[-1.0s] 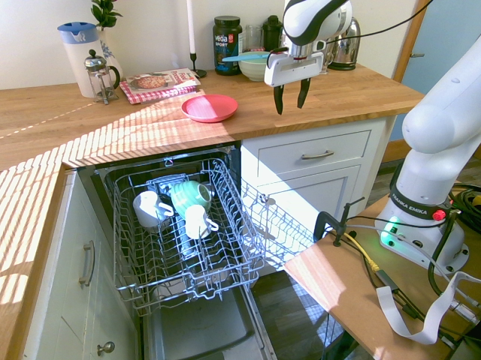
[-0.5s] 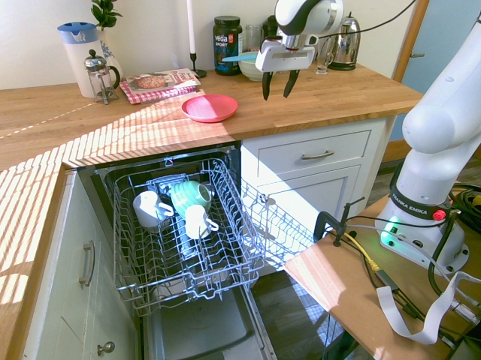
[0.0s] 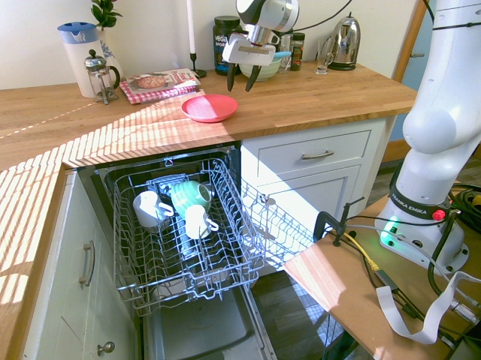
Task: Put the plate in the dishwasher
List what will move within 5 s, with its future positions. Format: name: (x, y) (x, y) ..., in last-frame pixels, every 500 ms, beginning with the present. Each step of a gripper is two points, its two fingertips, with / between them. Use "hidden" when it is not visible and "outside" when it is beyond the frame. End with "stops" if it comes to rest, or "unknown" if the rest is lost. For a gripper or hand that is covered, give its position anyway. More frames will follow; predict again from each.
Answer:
pink plate: (210, 108) (210, 108) (210, 108) (207, 109) (203, 111) (201, 112) (199, 92) (169, 104) (151, 163) (156, 222) (157, 238)
gripper: (249, 89)/(232, 88) (234, 96)/(218, 96) (232, 102)/(216, 102) (228, 102)/(213, 103) (224, 104)/(216, 104) (220, 104)/(217, 104) (215, 77)/(215, 78) (177, 64)/(177, 64) (147, 130)/(147, 130) (143, 188)/(143, 188) (140, 208)/(140, 208)

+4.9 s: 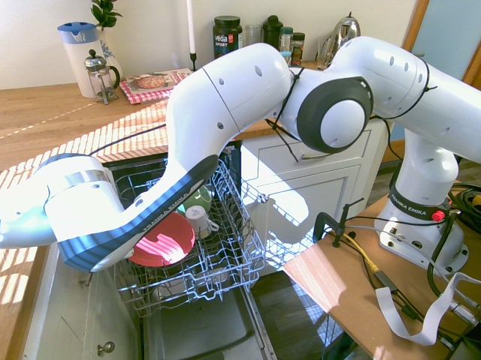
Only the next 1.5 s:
gripper: (140, 207)/(140, 207) (144, 205)/(144, 205) (144, 206)/(146, 215) (135, 183)/(138, 207)

